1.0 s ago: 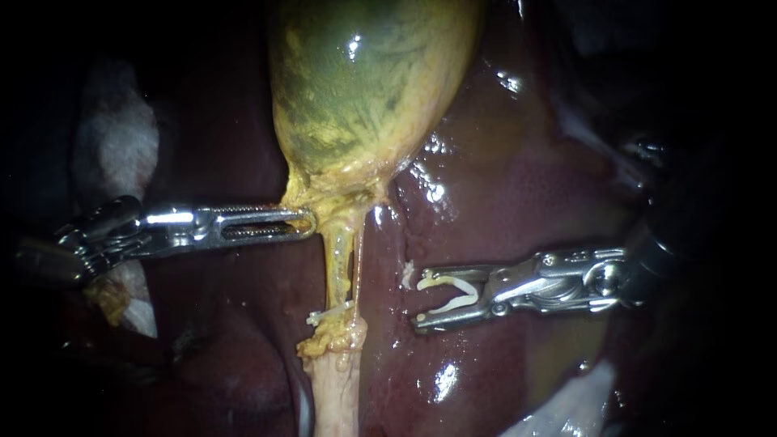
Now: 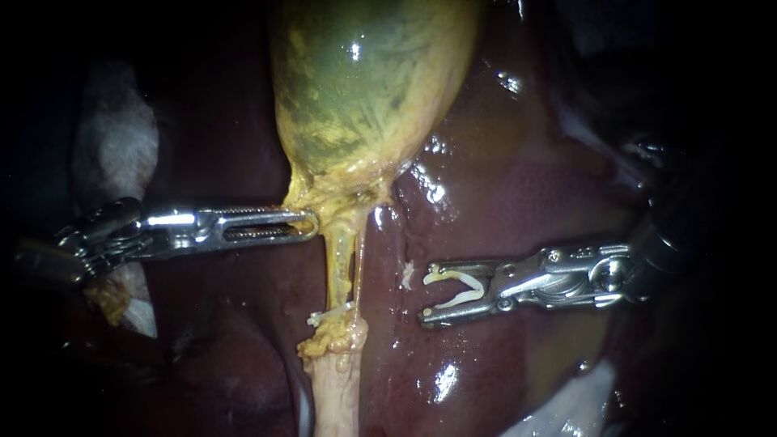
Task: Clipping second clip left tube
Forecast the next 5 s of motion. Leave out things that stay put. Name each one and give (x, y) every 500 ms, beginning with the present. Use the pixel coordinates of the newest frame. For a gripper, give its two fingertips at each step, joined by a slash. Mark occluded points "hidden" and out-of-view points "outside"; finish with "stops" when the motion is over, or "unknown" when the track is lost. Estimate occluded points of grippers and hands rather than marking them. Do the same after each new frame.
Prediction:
white surgical clip: (454, 289) (449, 291) (422, 293) (401, 287) (380, 282) (363, 278) (360, 280) (343, 279) (337, 285) (333, 291) (332, 293)
left gripper: (316, 218)/(318, 227) (312, 216)/(314, 225) (301, 205)/(303, 215) stops
right gripper: (429, 267)/(421, 319) (422, 269)/(415, 320) (397, 269)/(384, 323) (379, 267)/(362, 312) (361, 264)/(340, 302) (347, 263)/(323, 295) (346, 264)/(321, 297) (330, 265)/(304, 293) (325, 272)/(298, 298) (320, 279)/(295, 303) (317, 283)/(297, 305)

